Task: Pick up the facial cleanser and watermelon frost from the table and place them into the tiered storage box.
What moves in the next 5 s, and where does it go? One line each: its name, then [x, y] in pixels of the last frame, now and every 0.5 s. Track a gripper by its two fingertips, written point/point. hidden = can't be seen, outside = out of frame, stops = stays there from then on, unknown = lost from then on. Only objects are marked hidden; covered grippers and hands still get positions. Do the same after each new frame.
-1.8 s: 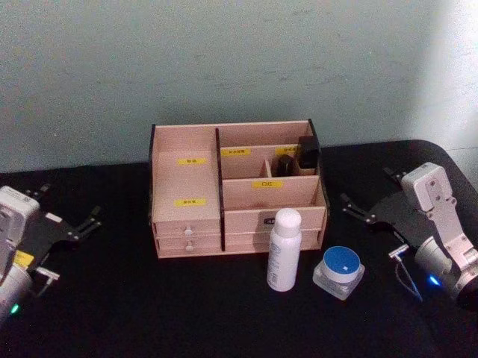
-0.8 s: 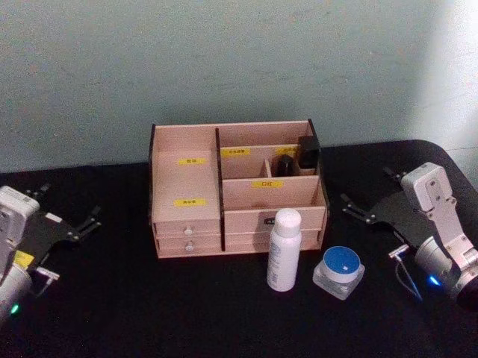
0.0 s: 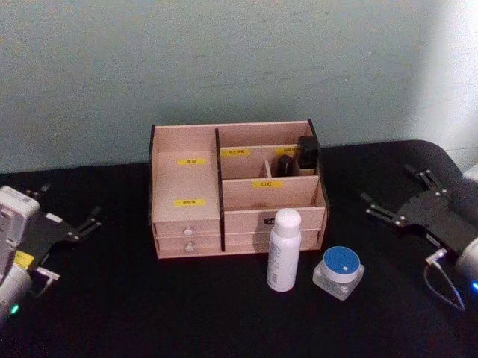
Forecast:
white bottle: [284, 251] [284, 251] [284, 251] [284, 251] [284, 251] [284, 251] [284, 251] [284, 251] [284, 249] [283, 232] [276, 175]
robot's right gripper: [366, 197]/[406, 170] [348, 248]/[381, 210] [316, 276]/[343, 235] [293, 276]/[317, 237] [274, 266]/[299, 230] [262, 258]/[287, 223] [262, 257]/[287, 223] [265, 251]/[282, 227] [266, 249]/[281, 228] [267, 234]/[282, 213] [258, 168]/[275, 148]

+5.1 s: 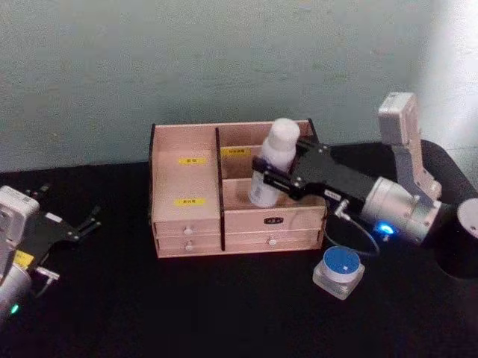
white bottle: [274, 163] [265, 134] [263, 129] [258, 135] [253, 145] [252, 153] [251, 154] stops
robot's right gripper: [257, 159]/[274, 139] [248, 130]/[267, 112] [246, 124]/[264, 107] [241, 129]/[259, 113] [237, 140]/[254, 126] [236, 151]/[253, 137] [236, 151]/[253, 137] [232, 155]/[259, 132] [238, 147]/[267, 122] [279, 153]/[310, 124] [328, 214]/[356, 181]

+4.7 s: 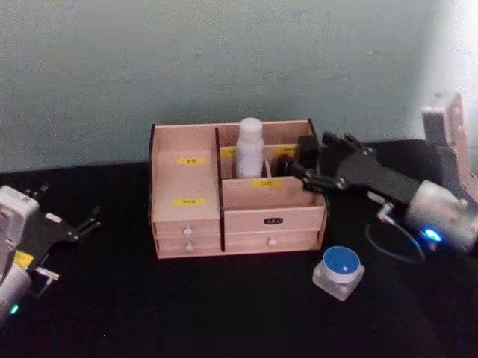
clear jar with blue lid: [339, 272] [339, 272] [339, 272] [339, 272] [339, 272] [339, 272] [339, 272] [339, 272] [340, 272] [324, 262] [303, 248]
robot's right gripper: [295, 166]/[325, 136] [337, 231]/[365, 198] [341, 265]/[368, 232] [336, 272]/[362, 241] [332, 274]/[358, 243] [329, 276]/[355, 245] [328, 278]/[353, 247] [329, 277]/[354, 247] [331, 272]/[350, 250] [331, 272]/[349, 250] [323, 267]/[339, 244]

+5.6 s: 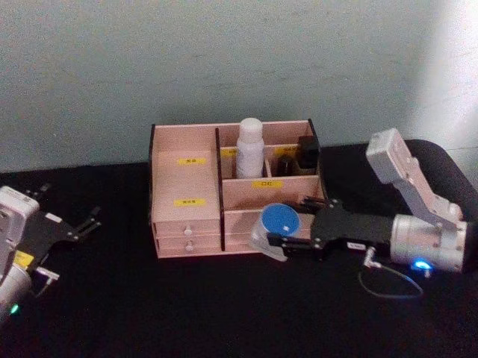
clear jar with blue lid: [276, 231] [237, 207] [212, 191] [193, 184] [186, 174] [186, 170] [187, 171] stops
robot's right gripper: [273, 236]/[287, 208] [233, 212]/[247, 183] [207, 194]/[221, 167] [186, 186]/[201, 161] [179, 175]/[195, 152] [179, 168]/[195, 148] [180, 170]/[197, 150] [182, 169]/[199, 150] [182, 170]/[199, 150] [179, 174]/[202, 148] [179, 174]/[203, 146]

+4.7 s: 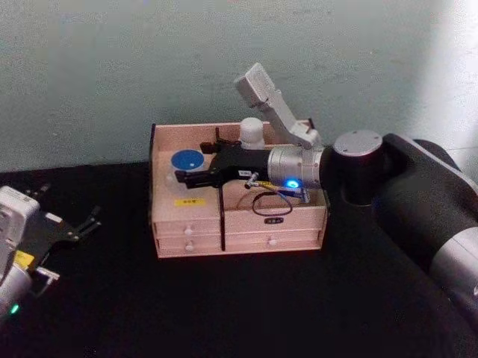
robot's right gripper: [179, 175]/[203, 147] [181, 168]/[205, 138] [198, 176]/[221, 141] [232, 203]/[254, 167] [273, 181]/[303, 153] [360, 155]/[398, 134] [376, 158]/[421, 139] [360, 181]/[403, 162] stops

